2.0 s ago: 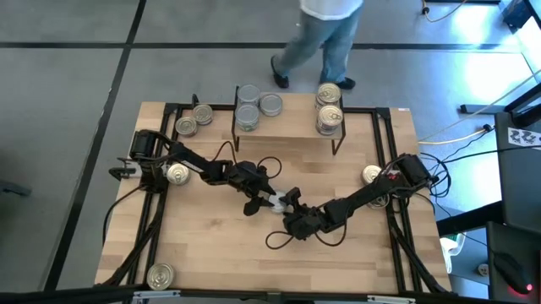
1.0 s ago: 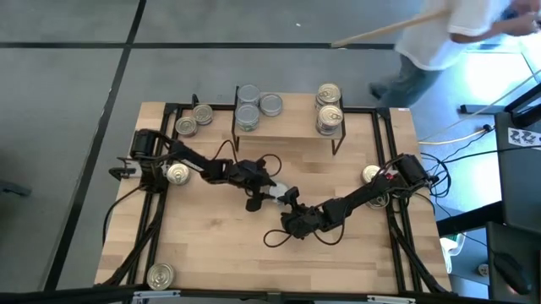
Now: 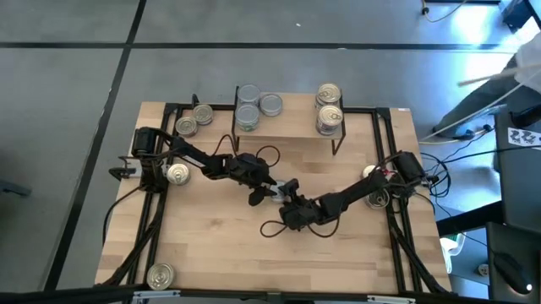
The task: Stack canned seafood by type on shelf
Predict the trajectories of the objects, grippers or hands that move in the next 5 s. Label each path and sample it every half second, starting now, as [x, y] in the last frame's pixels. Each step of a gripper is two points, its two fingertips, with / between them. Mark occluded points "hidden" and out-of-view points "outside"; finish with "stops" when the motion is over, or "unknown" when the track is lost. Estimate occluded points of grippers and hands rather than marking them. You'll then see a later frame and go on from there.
silver can: [280, 191] [280, 190] [281, 192] [280, 184] [278, 155] [271, 105] stops
robot's left gripper: [274, 187]/[274, 196] [274, 187]/[274, 197] [274, 185]/[274, 195] [259, 179]/[260, 190] [242, 182]/[244, 194] [238, 179]/[240, 190] stops
robot's right gripper: [284, 199]/[280, 186] [283, 196]/[280, 187] [282, 197]/[281, 190] [284, 198]/[283, 192] [281, 161]/[281, 155] [274, 112]/[275, 104] [273, 105]/[275, 98] [271, 114]/[276, 96] [272, 108]/[279, 90] [273, 148]/[275, 127] [277, 200]/[276, 180]

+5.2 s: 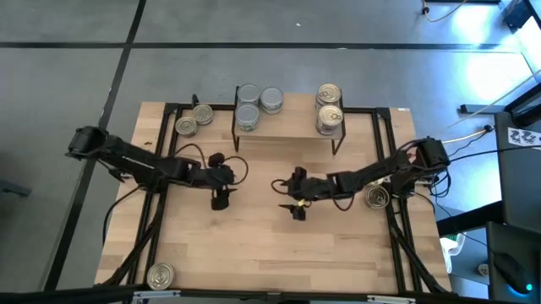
gold pull-tab can: hidden [178, 174] [178, 174] [200, 178] hidden [263, 194] [265, 198] [266, 198] [269, 195] stops
robot's left gripper: [235, 177]/[237, 189] [183, 166]/[189, 174] [180, 174]/[181, 178] [205, 182]/[205, 185] [241, 191]/[241, 193] [269, 200]/[269, 201] [262, 191]/[260, 201] [262, 191]/[260, 202] [264, 189]/[263, 199] stops
robot's right gripper: [279, 205]/[280, 186] [278, 208]/[281, 189] [277, 217]/[279, 199] [277, 217]/[279, 198] [276, 217]/[278, 198] [276, 217]/[278, 198] [276, 217]/[278, 198] [275, 217]/[277, 198] [271, 219]/[270, 199] [278, 208]/[272, 192] [277, 202]/[270, 190]

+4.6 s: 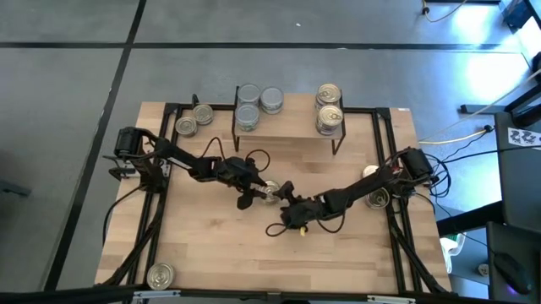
gold pull-tab can: [270, 193] [269, 191] [269, 190] [272, 178] [280, 152] [287, 126] [290, 119] stops
robot's left gripper: [264, 186]/[264, 195] [265, 186]/[265, 196] [265, 186]/[265, 195] [252, 176]/[253, 186] [239, 181]/[241, 191] [238, 176]/[240, 185] stops
robot's right gripper: [280, 207]/[273, 193] [276, 199]/[269, 187] [273, 197]/[269, 190] [274, 196]/[272, 188] [280, 178]/[280, 169] [286, 134]/[289, 125] [292, 124]/[295, 115] [292, 127]/[294, 117] [290, 134]/[294, 115] stops

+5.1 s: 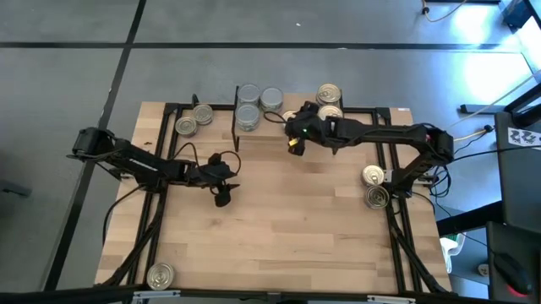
gold pull-tab can: [291, 121] [298, 106] [300, 102] stops
robot's left gripper: [237, 176]/[240, 185] [237, 175]/[240, 185] [237, 175]/[240, 184] [237, 175]/[239, 184] [211, 161]/[216, 170] [187, 137]/[196, 143] [184, 122]/[192, 127] [183, 125]/[187, 128] [194, 137]/[196, 139] [205, 151]/[206, 152] [210, 167]/[210, 168]
robot's right gripper: [287, 133]/[293, 115] [294, 114]/[303, 98] [292, 112]/[301, 94] [278, 183]/[278, 163] [283, 200]/[286, 181] stops

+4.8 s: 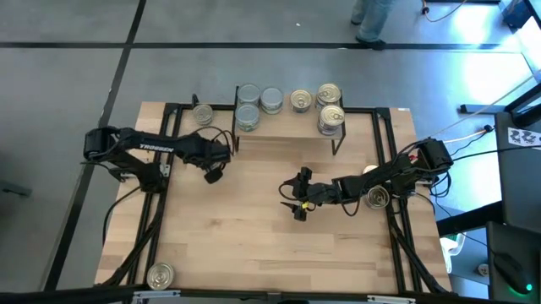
gold pull-tab can: hidden hidden [254, 196] [257, 199] [256, 198] [257, 194] [257, 191] [256, 191] [256, 190] [261, 185] [278, 143]
robot's left gripper: [206, 161]/[206, 161] [225, 181]/[225, 181] [252, 197]/[252, 197] [255, 191]/[254, 199] [252, 192]/[251, 203] [249, 186]/[249, 197] [249, 185]/[249, 195] [250, 185]/[250, 195] [250, 185]/[250, 195] [249, 181]/[249, 191] [239, 174]/[241, 184]
robot's right gripper: [281, 202]/[284, 184] [281, 202]/[283, 184] [281, 202]/[283, 184] [281, 204]/[283, 186] [279, 204]/[282, 186] [270, 210]/[269, 191] [267, 205]/[261, 189] [265, 198]/[258, 187] [261, 196]/[255, 186] [264, 193]/[262, 185] [277, 157]/[278, 147]

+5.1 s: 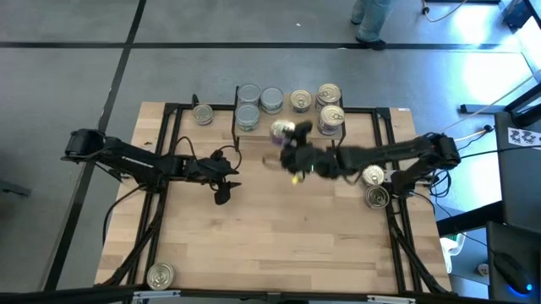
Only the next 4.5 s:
gold pull-tab can: [282, 133] [289, 120] [295, 107] [300, 96] stops
robot's left gripper: [239, 174]/[241, 184] [240, 173]/[242, 183] [240, 173]/[242, 183] [240, 173]/[242, 183] [240, 173]/[242, 183] [227, 162]/[231, 171] [212, 135]/[220, 141] [196, 108]/[206, 112] [196, 108]/[205, 111] [200, 111]/[206, 114]
robot's right gripper: [282, 141]/[283, 132] [299, 99]/[302, 89] [300, 100]/[304, 88] [297, 107]/[304, 90] [296, 109]/[303, 92] [286, 149]/[290, 131] [284, 195]/[285, 177] [287, 196]/[289, 178] stops

